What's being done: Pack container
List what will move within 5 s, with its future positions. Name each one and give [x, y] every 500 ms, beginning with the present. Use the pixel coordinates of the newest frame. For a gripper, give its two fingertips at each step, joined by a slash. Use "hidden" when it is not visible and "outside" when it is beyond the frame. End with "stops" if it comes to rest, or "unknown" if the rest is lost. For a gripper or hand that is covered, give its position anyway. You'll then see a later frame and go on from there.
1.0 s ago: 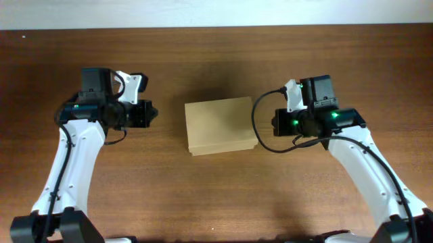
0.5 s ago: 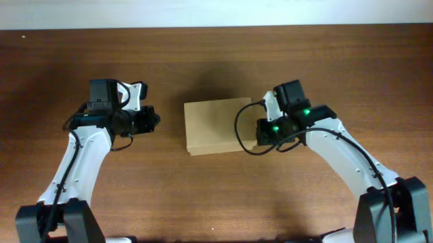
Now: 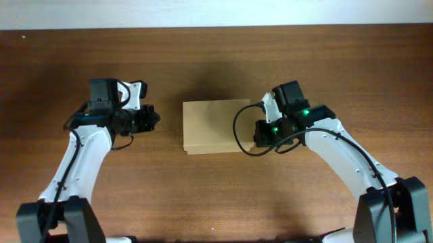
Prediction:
robot's left gripper: [159, 118]/[159, 118] [160, 128]/[160, 128] [163, 143]/[163, 143] [158, 185]/[158, 185] [151, 193]/[181, 200] [151, 193]/[181, 199] [142, 187]/[175, 196] [132, 163]/[167, 181] [140, 170]/[172, 184] stops
robot's right gripper: [254, 139]/[254, 139] [261, 131]/[261, 131] [282, 133]/[282, 133] [314, 196]/[314, 196] [294, 213]/[325, 204] stops

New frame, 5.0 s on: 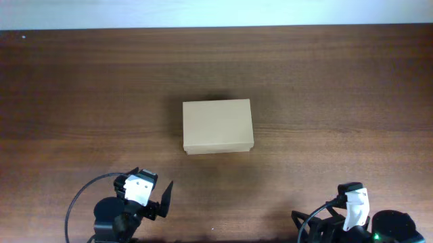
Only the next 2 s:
robot's right gripper: [293, 213]/[324, 204] [284, 184]/[316, 173] [272, 185]/[301, 176] stops

